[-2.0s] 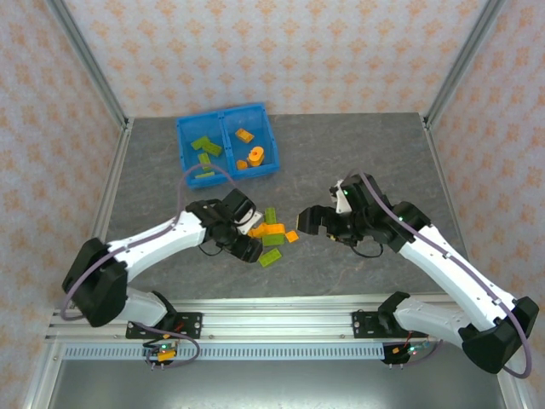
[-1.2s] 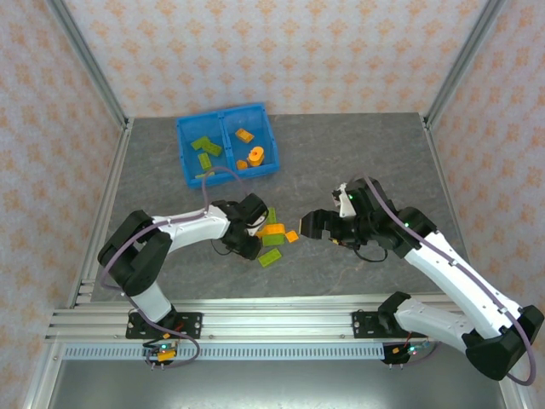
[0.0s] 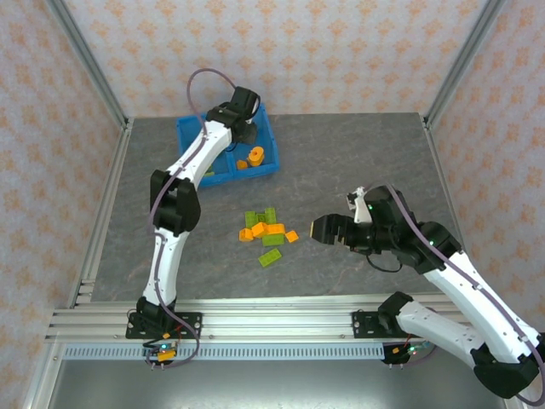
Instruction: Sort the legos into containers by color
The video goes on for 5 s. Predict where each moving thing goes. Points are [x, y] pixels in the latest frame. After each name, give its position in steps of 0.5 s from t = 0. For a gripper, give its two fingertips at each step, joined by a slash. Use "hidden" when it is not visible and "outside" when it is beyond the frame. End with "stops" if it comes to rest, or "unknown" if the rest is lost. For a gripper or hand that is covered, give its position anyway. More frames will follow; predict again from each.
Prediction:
small orange lego brick: [260, 229] [260, 229] [260, 229] [260, 229] [260, 229] [260, 230] [261, 229] hidden hidden hidden [251, 140]
robot's left gripper: [239, 133]/[247, 135] [239, 134]/[255, 137] [229, 116]/[254, 122] [221, 217]/[234, 251] [214, 250]/[219, 287] [212, 250]/[218, 286] [213, 247]/[220, 283] [223, 228]/[235, 262] [219, 219]/[236, 251] [216, 214]/[236, 242] [210, 212]/[233, 237]
robot's right gripper: [313, 231]/[338, 238] [315, 232]/[340, 239] [309, 226]/[336, 234] [263, 222]/[291, 224] [252, 233]/[275, 228] [251, 234]/[268, 228] [256, 230]/[268, 226] [249, 171]/[262, 169] [242, 131]/[254, 131] [234, 141]/[251, 144] [238, 120]/[261, 123]

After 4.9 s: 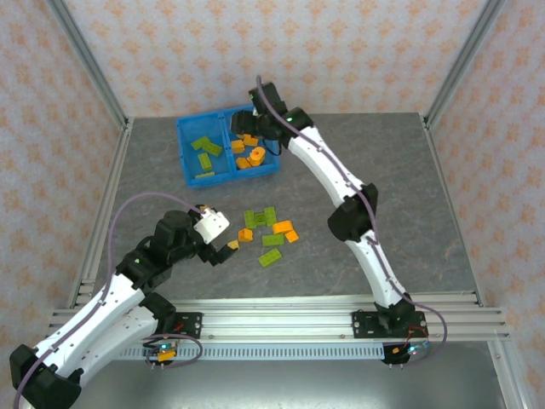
small orange lego brick: [246, 235] [246, 235] [246, 235] hidden hidden hidden hidden hidden [251, 150] stops
robot's left gripper: [214, 213]/[235, 240] [195, 200]/[228, 206] [228, 230]/[256, 233] [237, 236]/[250, 237] [229, 207]/[241, 207] [195, 155]/[206, 153] [220, 118]/[231, 115] [241, 135]/[256, 133] [232, 114]/[257, 111] [218, 184]/[235, 219] [222, 241]/[225, 278]
robot's right gripper: [236, 126]/[255, 128] [300, 188]/[330, 182] [315, 239]/[343, 238] [317, 238]/[345, 238] [308, 233]/[333, 232] [312, 226]/[338, 227] [315, 225]/[341, 227] [318, 224]/[344, 226] [313, 218]/[341, 222] [274, 239]/[305, 246] [258, 256]/[288, 263]

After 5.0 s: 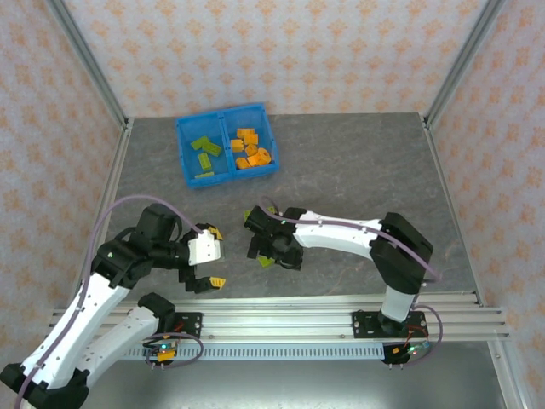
long green lego brick: [270, 257] [278, 256] [286, 254] hidden hidden hidden [202, 168] stops
robot's left gripper: [222, 241]/[225, 278] [227, 246]/[227, 283] [233, 246]/[232, 282] [203, 208]/[229, 232] [151, 198]/[189, 203] [161, 199]/[197, 207] [167, 199]/[203, 209] [184, 201]/[216, 214] [215, 214]/[244, 207] [237, 220]/[256, 212] [239, 221]/[248, 218]
robot's right gripper: [258, 255]/[288, 263] [263, 254]/[287, 261] [288, 257]/[296, 259] [243, 182]/[252, 183] [201, 164]/[210, 164] [193, 159]/[202, 158] [180, 146]/[202, 145] [228, 143]/[261, 139] [306, 230]/[337, 223] [299, 238]/[329, 230] [296, 238]/[326, 229]

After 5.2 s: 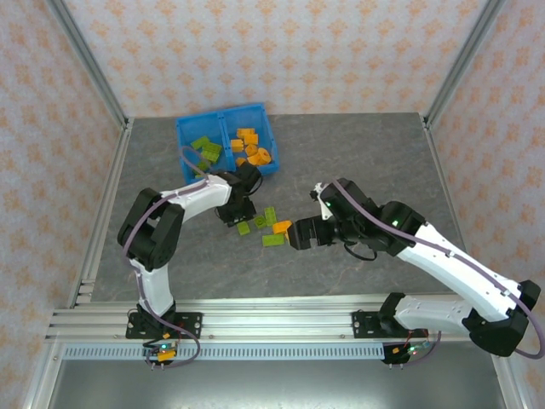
long green lego brick: [242, 226] hidden hidden [205, 152] stops
small green lego brick: [261, 222] [261, 222] [261, 222] [261, 222] [261, 222] hidden hidden hidden hidden hidden [192, 159]
robot's left gripper: [236, 222]/[244, 219] [195, 154]/[203, 151] [190, 148]/[199, 146] [190, 142]/[209, 137] [216, 180]/[237, 180] [244, 214]/[264, 224] [253, 222]/[266, 229] [256, 221]/[265, 225] [222, 181]/[232, 184] [190, 143]/[200, 143] [186, 146]/[204, 145]
robot's right gripper: [293, 234]/[323, 226] [290, 227]/[321, 221] [299, 222]/[329, 222] [303, 221]/[333, 222] [301, 217]/[333, 218] [301, 217]/[333, 219] [304, 217]/[336, 219] [305, 219]/[336, 221] [302, 219]/[333, 221] [306, 218]/[336, 222] [307, 217]/[338, 222]

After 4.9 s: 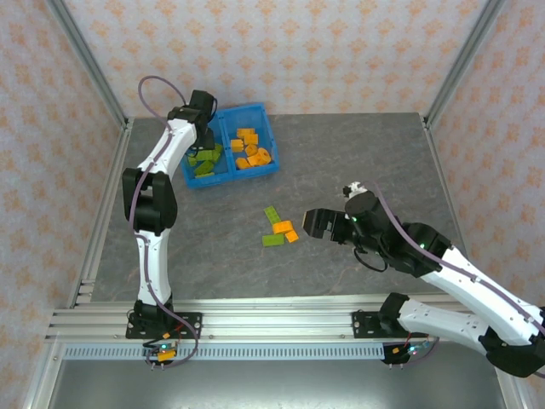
long green lego brick: [272, 215] [272, 215] [272, 215] [272, 215] [266, 217] [259, 218] hidden [212, 149] stops
robot's left gripper: [185, 146]/[203, 145] [201, 153]/[220, 151] [246, 209]/[263, 205] [262, 215]/[278, 211] [264, 217]/[271, 215] [236, 189]/[244, 188] [202, 130]/[209, 128] [193, 139]/[205, 134] [178, 116]/[196, 106] [214, 180]/[238, 203] [239, 235]/[241, 269]
robot's right gripper: [309, 218]/[338, 222] [301, 217]/[332, 221] [296, 215]/[327, 218] [312, 216]/[342, 221] [312, 216]/[342, 221] [302, 224]/[332, 227] [302, 223]/[333, 227] [308, 220]/[338, 225] [296, 220]/[327, 225] [287, 237]/[316, 234] [289, 241]/[308, 238]

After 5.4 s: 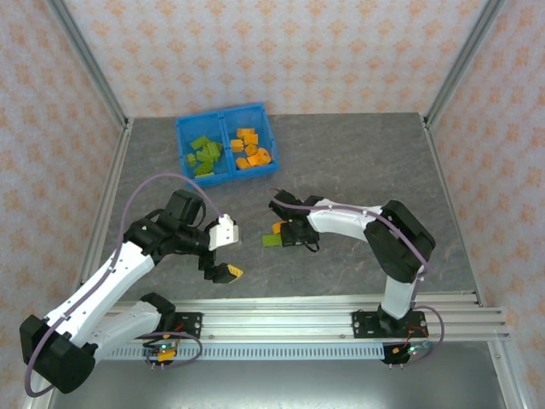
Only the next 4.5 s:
robot's left gripper: [241, 239]/[242, 272] [244, 242]/[243, 275] [239, 226]/[244, 261] [208, 210]/[228, 240] [209, 210]/[228, 239] [209, 207]/[229, 235] [225, 198]/[252, 211] [267, 214]/[284, 233] [275, 224]/[286, 237] [280, 224]/[287, 231]
robot's right gripper: [290, 240]/[304, 238] [292, 238]/[303, 237] [287, 205]/[297, 206] [244, 161]/[254, 162] [245, 157]/[255, 158] [239, 146]/[255, 148] [283, 167]/[311, 164] [323, 243]/[350, 240] [324, 250]/[353, 248] [325, 249]/[354, 246]

